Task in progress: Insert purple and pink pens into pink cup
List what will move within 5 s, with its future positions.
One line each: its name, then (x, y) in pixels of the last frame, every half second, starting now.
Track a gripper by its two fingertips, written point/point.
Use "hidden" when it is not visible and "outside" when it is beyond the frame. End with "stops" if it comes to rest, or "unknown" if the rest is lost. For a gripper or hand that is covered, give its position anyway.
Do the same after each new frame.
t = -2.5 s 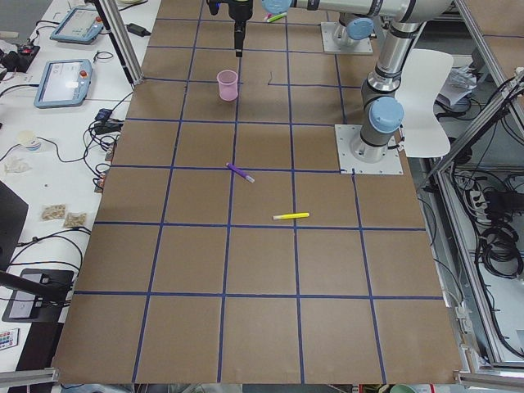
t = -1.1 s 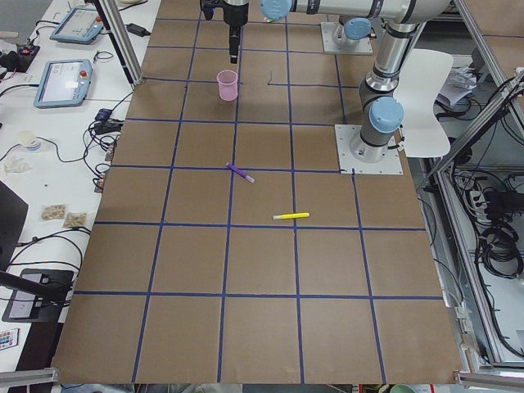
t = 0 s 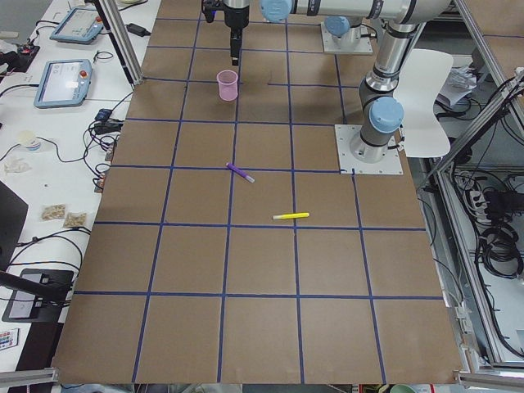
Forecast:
robot's left gripper: (236, 66)/(237, 51) (237, 67)/(239, 52) (240, 71)/(241, 56) (242, 72)/(242, 57) (239, 70)/(238, 55) (239, 70)/(238, 55) (242, 82)/(241, 68) (240, 125)/(242, 105) (231, 151)/(239, 134) (222, 155)/(235, 141) (218, 159)/(232, 146)
robot's right gripper: outside outside (277, 5)/(262, 1) (275, 10)/(260, 7) (275, 13)/(261, 10) (275, 15)/(262, 13) (271, 15)/(265, 14) (269, 14)/(265, 13) (255, 1)/(251, 0) outside (225, 17)/(221, 15)

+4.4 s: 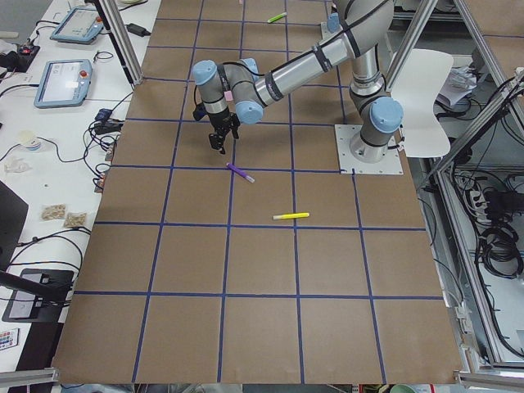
purple pen: (240, 172) (240, 172) (240, 172) (240, 172) (240, 172) (240, 172) (238, 167) (233, 157) (229, 148) (218, 121) (212, 95)
pink pen: hidden hidden (219, 40) (220, 46) (221, 57) (223, 67) (224, 74) (226, 77) (227, 80) stops
robot's left gripper: (224, 154)/(236, 139) (219, 158)/(232, 144) (215, 162)/(230, 149) (218, 171)/(233, 158) (221, 172)/(235, 158) (223, 173)/(235, 161) (228, 169)/(231, 166) (226, 165)/(229, 163) (222, 152)/(225, 149) (205, 114)/(209, 112) (195, 76)/(197, 73)
robot's right gripper: outside (228, 10)/(224, 8) (221, 33)/(216, 32) (224, 46)/(220, 44) (226, 48)/(222, 47) (225, 52)/(220, 52) (224, 60)/(220, 60) (228, 62)/(216, 61) (226, 47)/(207, 44) outside outside

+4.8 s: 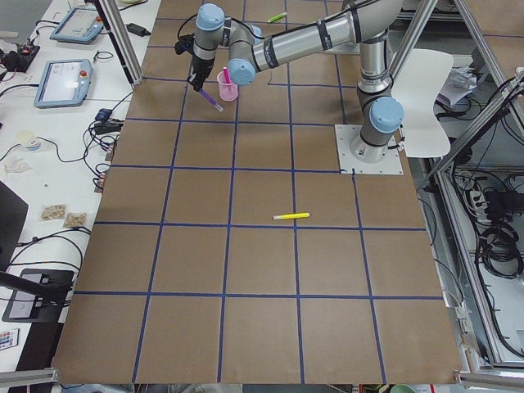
purple pen: (210, 99) (215, 91) (220, 83) (225, 75) (226, 75) (226, 77) (226, 81) stops
robot's left gripper: (198, 92)/(200, 90) (196, 62)/(197, 59) (202, 60)/(202, 56) (209, 65)/(209, 62) (209, 65)/(210, 62) (209, 68)/(211, 59) (211, 67)/(215, 48) (216, 71)/(219, 53) (217, 69)/(219, 51) (233, 71)/(236, 54) (244, 65)/(249, 51)

